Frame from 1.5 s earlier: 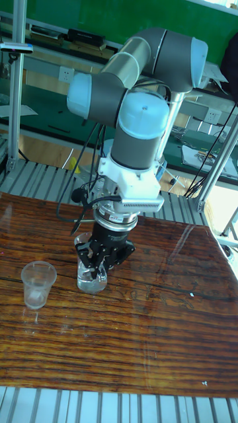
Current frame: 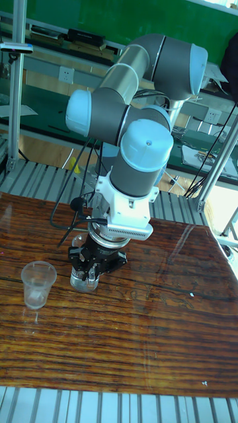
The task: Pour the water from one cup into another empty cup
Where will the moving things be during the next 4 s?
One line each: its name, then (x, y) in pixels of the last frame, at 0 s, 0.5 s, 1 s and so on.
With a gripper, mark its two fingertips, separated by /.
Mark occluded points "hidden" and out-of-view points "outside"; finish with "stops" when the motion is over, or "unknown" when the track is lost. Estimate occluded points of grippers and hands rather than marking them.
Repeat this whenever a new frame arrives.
clear glass mug with water: (86, 264) (84, 263) (82, 261) (81, 261) (83, 261) (84, 261) (85, 262) stops
black two-finger gripper: (84, 280)/(96, 278) (82, 278)/(94, 277) (80, 277)/(92, 276) (80, 277)/(91, 276) (82, 277)/(93, 275) (82, 278)/(96, 276) (81, 278)/(99, 278) (81, 279)/(99, 279) (80, 281)/(91, 281)

